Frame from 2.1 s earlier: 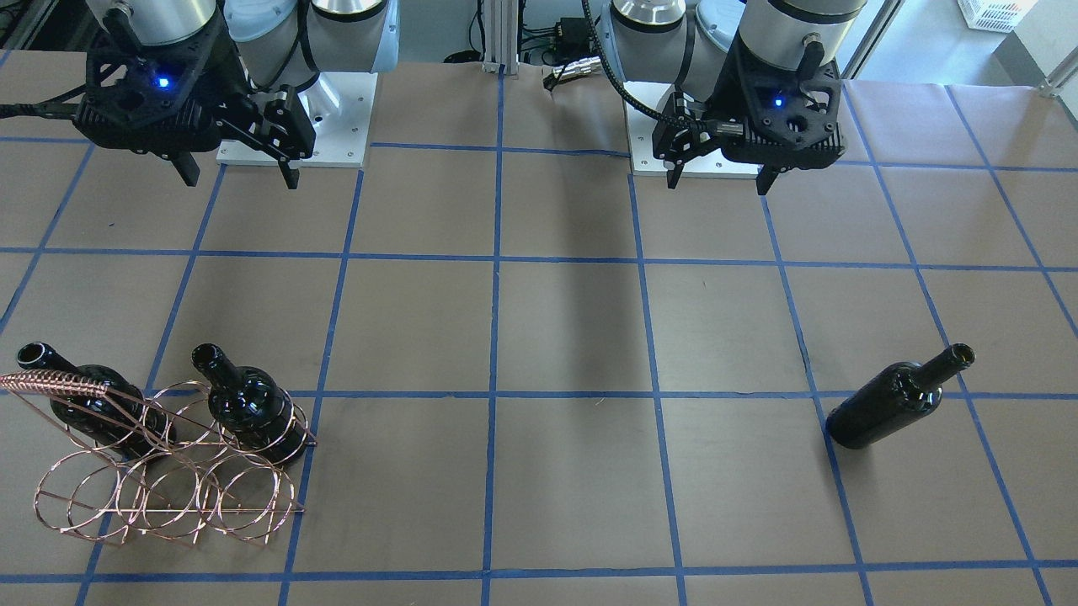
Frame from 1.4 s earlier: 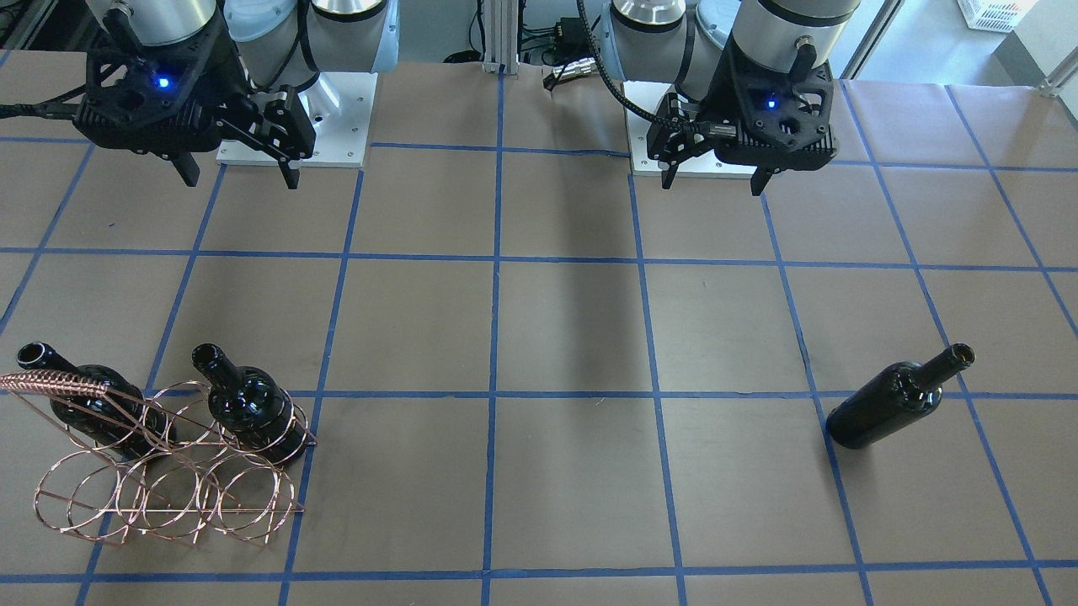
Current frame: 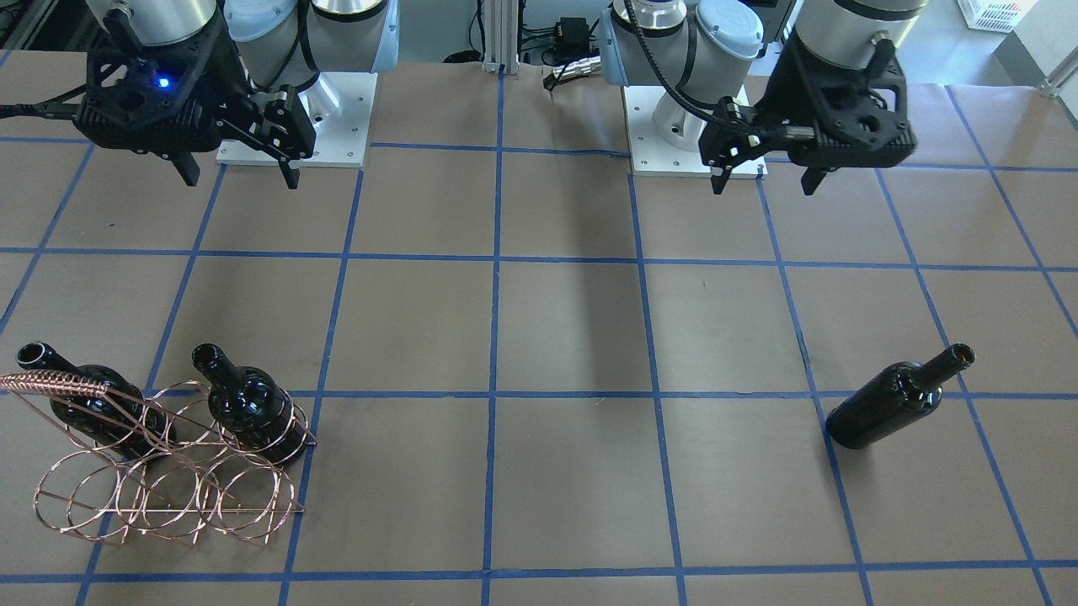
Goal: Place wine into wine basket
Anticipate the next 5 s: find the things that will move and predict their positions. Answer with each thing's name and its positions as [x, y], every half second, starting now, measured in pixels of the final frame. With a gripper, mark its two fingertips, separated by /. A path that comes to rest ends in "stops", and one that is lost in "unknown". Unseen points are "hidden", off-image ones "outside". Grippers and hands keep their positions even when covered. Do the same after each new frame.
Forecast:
dark wine bottle: [891, 401] [891, 401] [891, 401] [891, 401] [891, 401] [891, 401] [891, 401] [879, 397] [848, 387] [817, 377] [721, 339]
robot's left gripper: [800, 191]/[718, 191] [926, 237]/[843, 236] [1001, 290]/[918, 286] [1006, 337]/[926, 329] [993, 368]/[917, 359] [981, 374]/[909, 365] [966, 373]/[908, 366] [952, 372]/[914, 367] [943, 368]/[917, 365] [899, 347]/[871, 344] [756, 291]/[728, 291]

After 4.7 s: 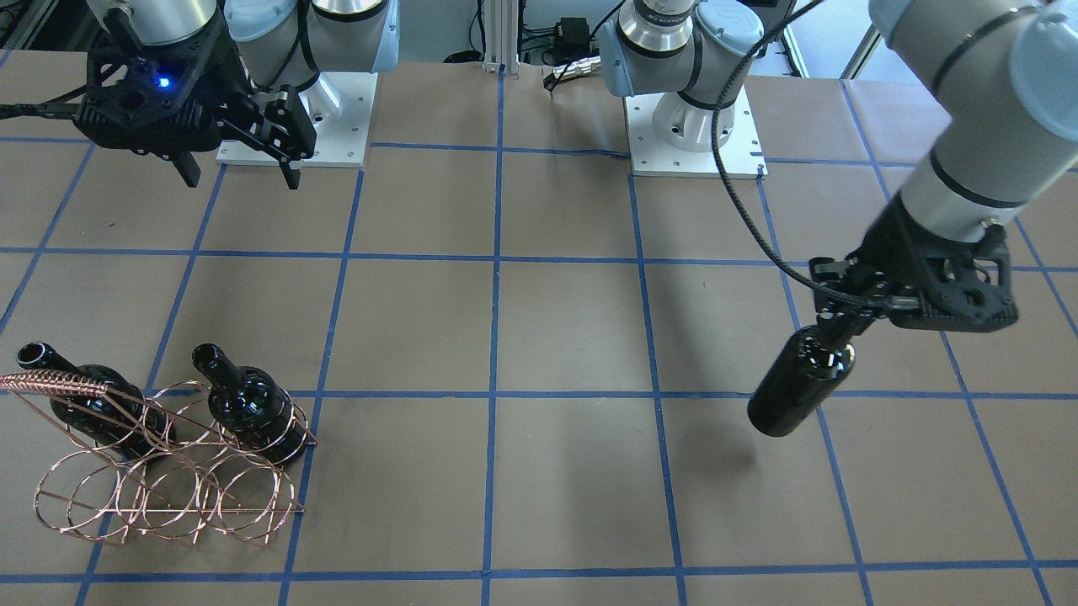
dark wine bottle: [805, 374] [672, 319] [600, 282] [536, 247] [527, 242] [519, 238] stops
robot's left gripper: [852, 329]/[824, 328] [700, 269]/[673, 269] [591, 222]/[565, 221] [549, 202]/[525, 200] [535, 199]/[511, 196] [531, 200]/[508, 197] [527, 208]/[505, 204] [529, 210]/[506, 207] [530, 212]/[507, 208] [530, 212]/[507, 209] [546, 206]/[486, 197]

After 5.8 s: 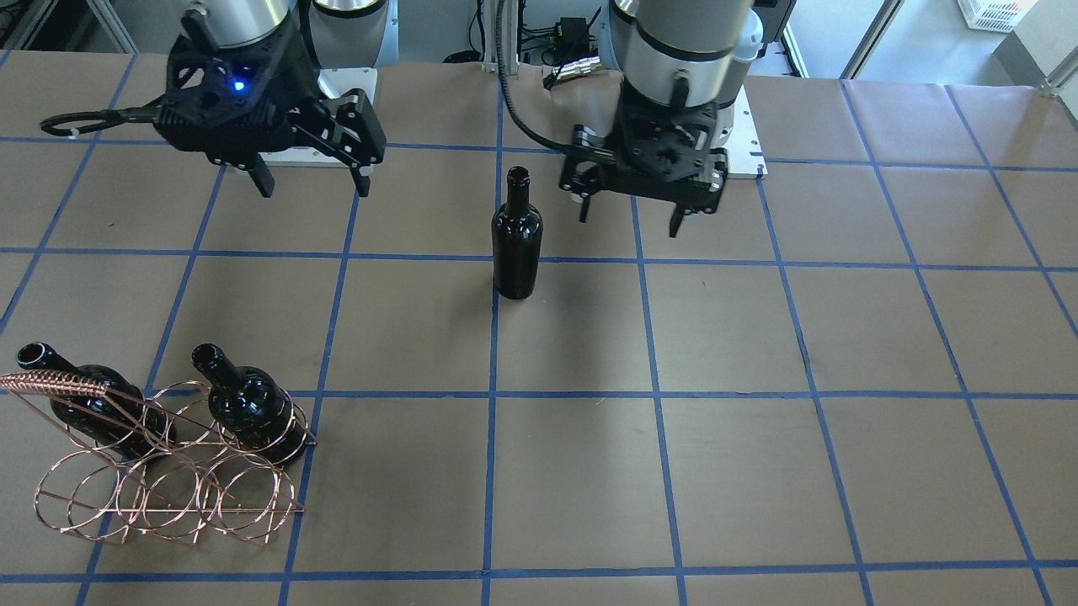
dark wine bottle: [517, 246] [517, 246] [517, 246] [517, 246] [518, 246] [518, 247] [497, 249] [454, 254] [410, 258] [311, 268] [213, 278]
robot's left gripper: [671, 234]/[589, 222] [854, 248]/[768, 243] [909, 240]/[826, 242] [914, 230]/[831, 231] [908, 226]/[823, 227] [903, 227]/[820, 228] [898, 230]/[815, 229] [891, 230]/[807, 228] [887, 217]/[802, 215] [828, 203]/[743, 197] [779, 192]/[695, 188]
robot's right gripper: [365, 192]/[277, 193] [494, 216]/[411, 215] [549, 210]/[478, 207] [547, 203]/[481, 198] [543, 195]/[487, 189] [533, 193]/[502, 190] [531, 193]/[508, 191] [504, 188]/[480, 186] [420, 193]/[394, 191] [299, 193]/[271, 192] [178, 186]/[146, 187]

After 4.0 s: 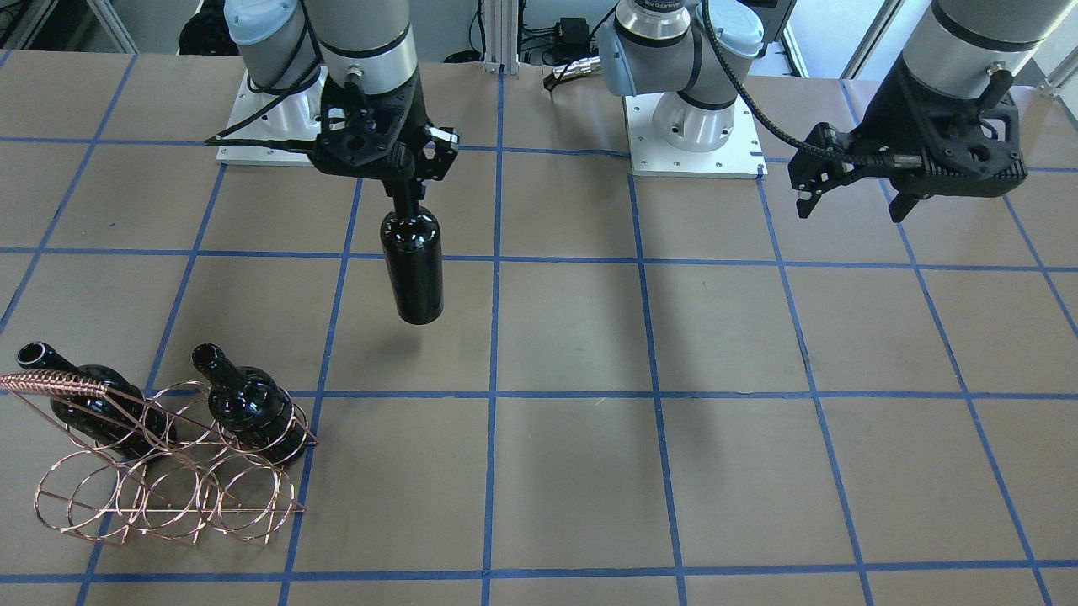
dark wine bottle: [411, 258] [312, 268] [214, 278] [138, 294] [133, 328] [128, 360] [135, 367] [147, 377] [164, 394] [170, 400] [173, 404]
robot's left gripper: [887, 218]/[802, 215] [829, 203]/[744, 197] [779, 192]/[695, 188] stops
robot's right gripper: [422, 193]/[396, 191] [301, 193]/[272, 192] [179, 186]/[147, 187] [107, 216]/[71, 218] [96, 261]/[59, 264] [99, 286]/[63, 289] [106, 294]/[71, 298] [116, 307]/[82, 311] [129, 331]/[97, 336] [149, 343]/[96, 352] [149, 292]/[49, 307]

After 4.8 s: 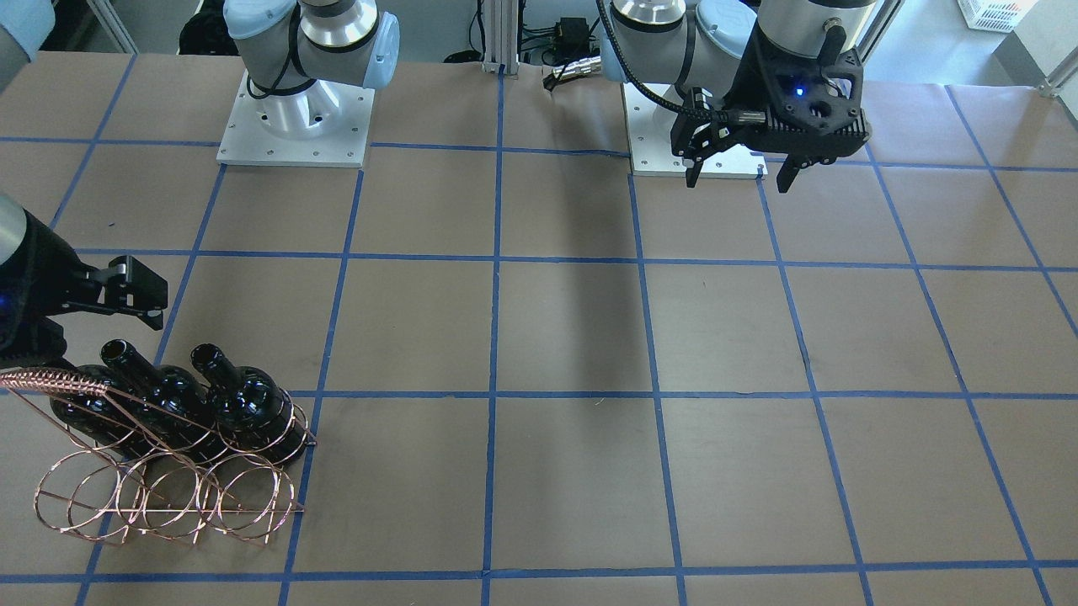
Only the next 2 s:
robot's right gripper: [152, 322]/[69, 335] [150, 217]/[42, 227] [241, 171]/[137, 171] [256, 178]/[154, 177] [261, 182]/[162, 181]

